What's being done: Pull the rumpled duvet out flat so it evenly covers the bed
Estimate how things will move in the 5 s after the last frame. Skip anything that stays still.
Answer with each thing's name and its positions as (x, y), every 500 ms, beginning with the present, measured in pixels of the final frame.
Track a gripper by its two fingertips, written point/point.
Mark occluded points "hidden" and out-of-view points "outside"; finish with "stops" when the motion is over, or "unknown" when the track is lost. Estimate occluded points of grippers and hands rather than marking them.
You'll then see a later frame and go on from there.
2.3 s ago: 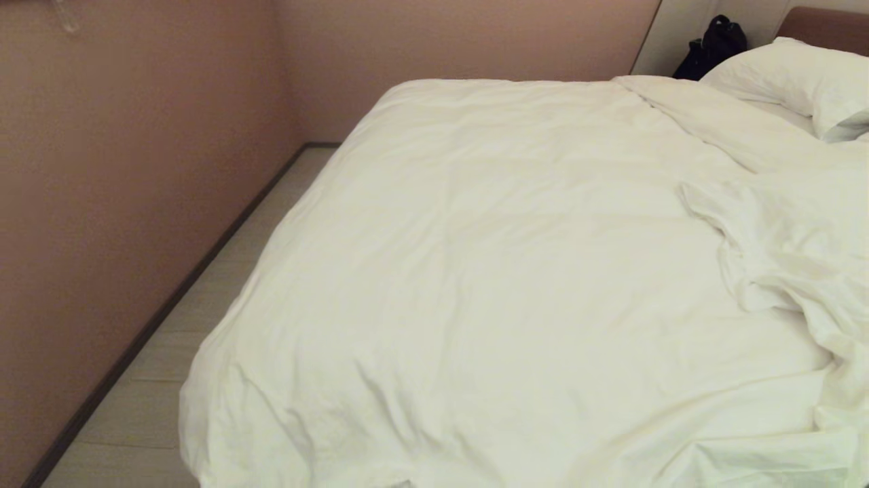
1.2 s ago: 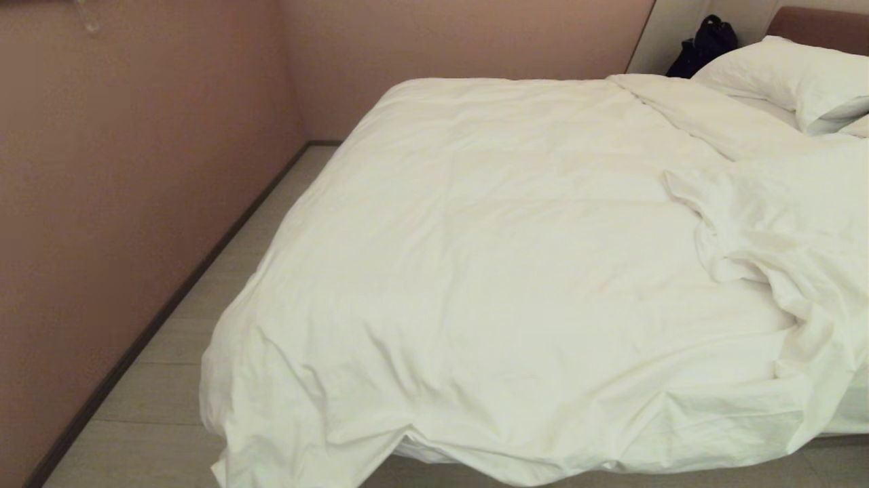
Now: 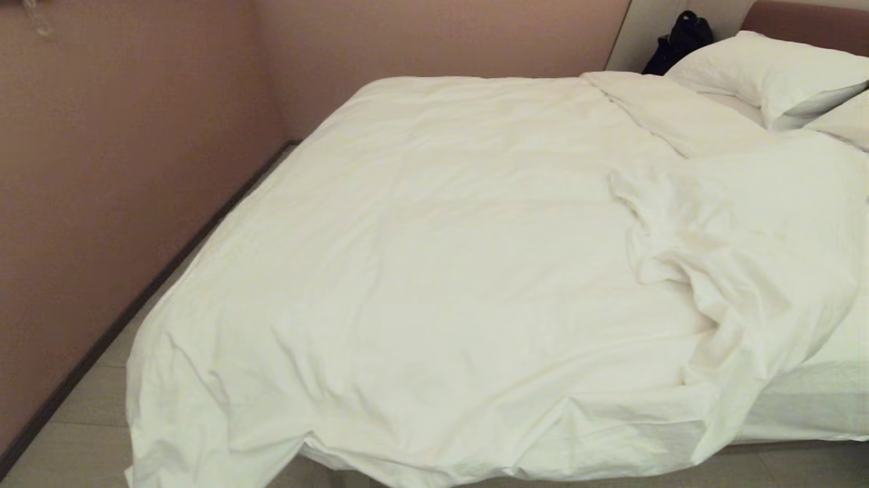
white duvet: (475, 278) (435, 275) (394, 273) (352, 271) (315, 269) (286, 266) (270, 263) (261, 260) stops

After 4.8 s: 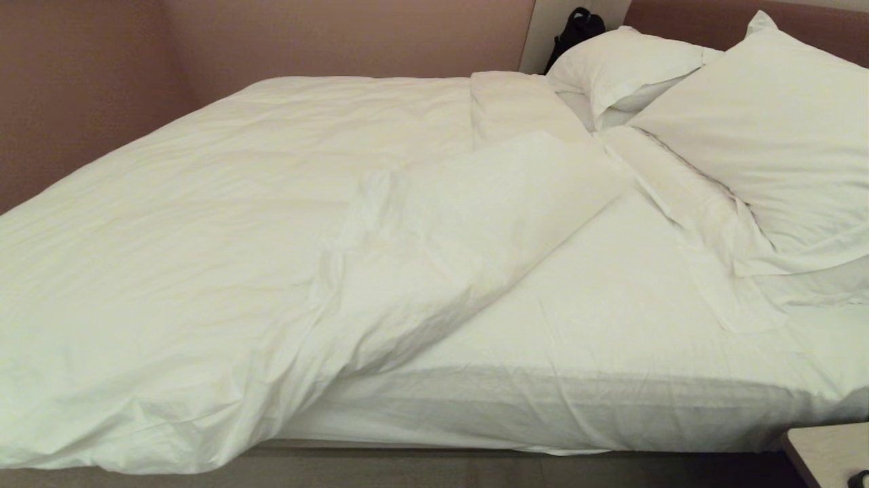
robot's right gripper: outside outside outside (824, 349)/(824, 349) (682, 253)/(682, 253) (602, 249)/(603, 249) (537, 241)/(537, 241) (509, 258)/(517, 254) (471, 274)/(503, 253) (438, 285)/(478, 253) (425, 308)/(465, 275)

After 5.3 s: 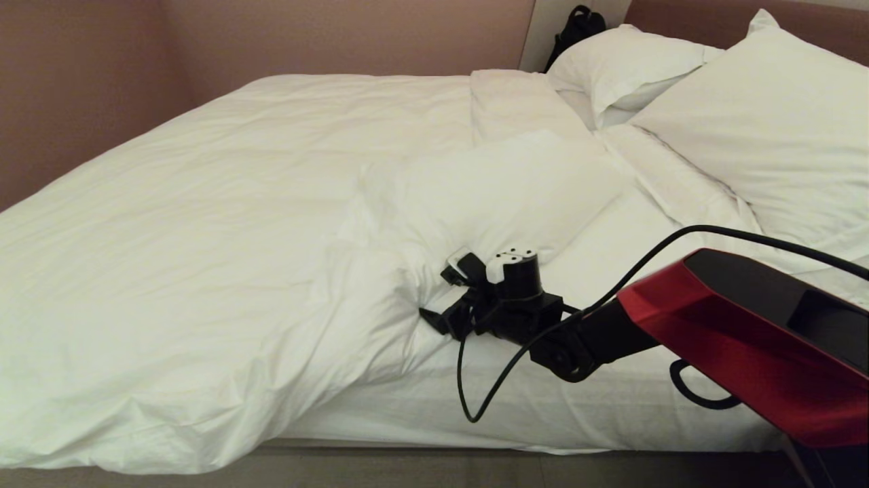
robot's right gripper: (423, 319)/(461, 287) (429, 324)/(466, 294) (429, 324)/(466, 294) (436, 318)/(461, 298) (441, 314)/(459, 299) (455, 319)/(473, 305) (468, 323)/(487, 308) (490, 321)/(491, 321) (496, 326)/(497, 325) (490, 334)/(506, 321) (487, 316)/(522, 290)

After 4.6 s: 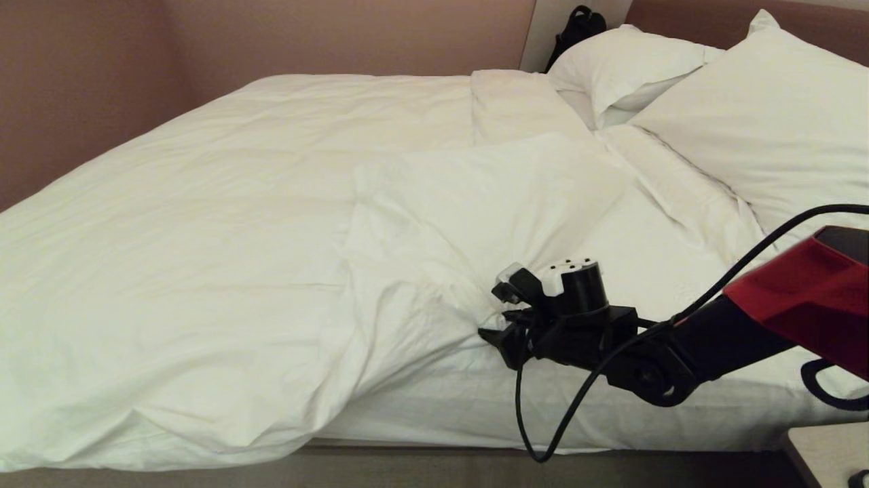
robot's right gripper: (488, 335)/(509, 319) (487, 304)/(525, 278) (490, 229)/(525, 211) (497, 190)/(498, 190) (482, 200)/(483, 200) (470, 214)/(483, 210) (455, 221)/(491, 209) (444, 239)/(487, 224) (444, 270)/(485, 254) (450, 282)/(489, 266) (451, 284)/(490, 269)

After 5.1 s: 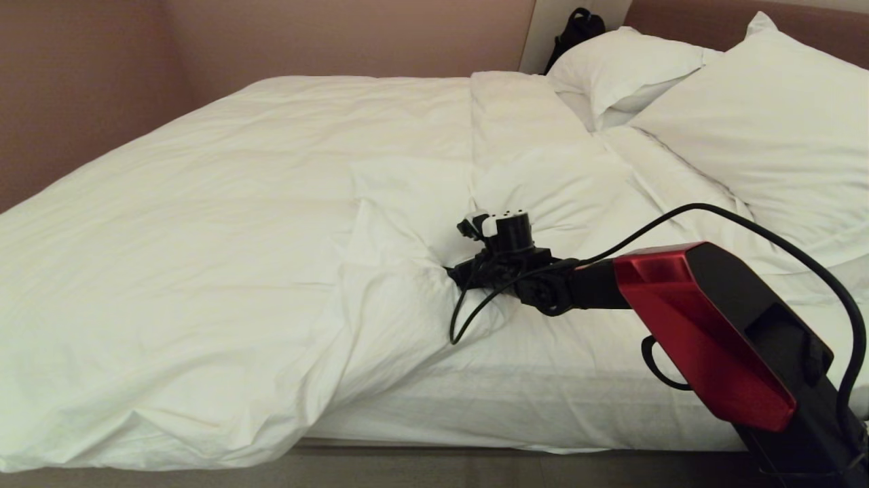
robot's right gripper: (451, 285)/(490, 269) (458, 283)/(483, 273) (461, 281)/(481, 274) (461, 280)/(481, 272) (465, 272)/(482, 266) (480, 266)/(482, 266) (494, 268)/(495, 268) (507, 280)/(508, 279) (518, 282)/(520, 282) (521, 292)/(522, 292) (530, 296)/(532, 295)

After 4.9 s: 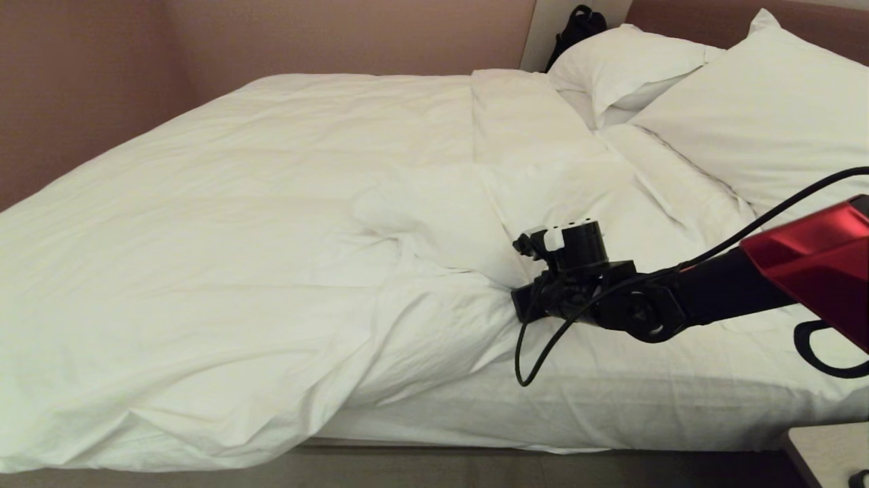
robot's right gripper: (527, 294)/(528, 294) (535, 309)/(537, 308) (531, 329)/(563, 316) (533, 290)/(586, 272) (555, 233)/(593, 223) (563, 209)/(563, 209) (521, 211)/(521, 211) (487, 228)/(488, 228) (472, 234)/(472, 234) (466, 258)/(467, 257) (482, 242)/(482, 242)

